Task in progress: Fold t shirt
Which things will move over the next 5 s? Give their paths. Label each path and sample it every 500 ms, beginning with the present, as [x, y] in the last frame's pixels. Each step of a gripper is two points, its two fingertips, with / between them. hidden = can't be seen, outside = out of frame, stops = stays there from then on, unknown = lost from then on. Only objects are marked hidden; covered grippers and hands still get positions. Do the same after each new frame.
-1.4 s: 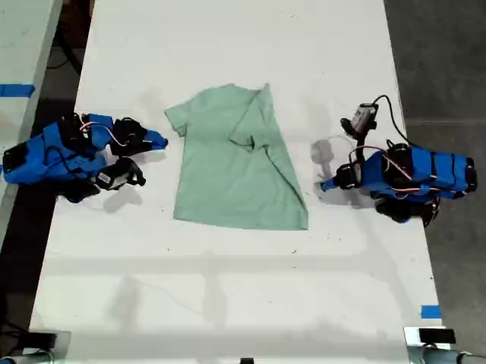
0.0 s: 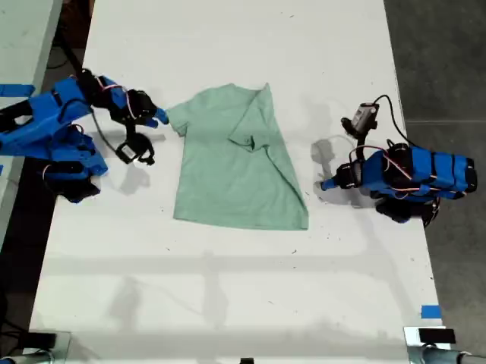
robot's left gripper: [165, 114]/[170, 112] [175, 105]/[187, 102] [177, 110]/[177, 110] [213, 105]/[214, 105] [231, 116]/[242, 116] [207, 96]/[209, 95] [169, 155]/[169, 154] [168, 157]/[168, 157] [168, 152]/[168, 152] [166, 144]/[166, 144] [167, 145]/[167, 145]

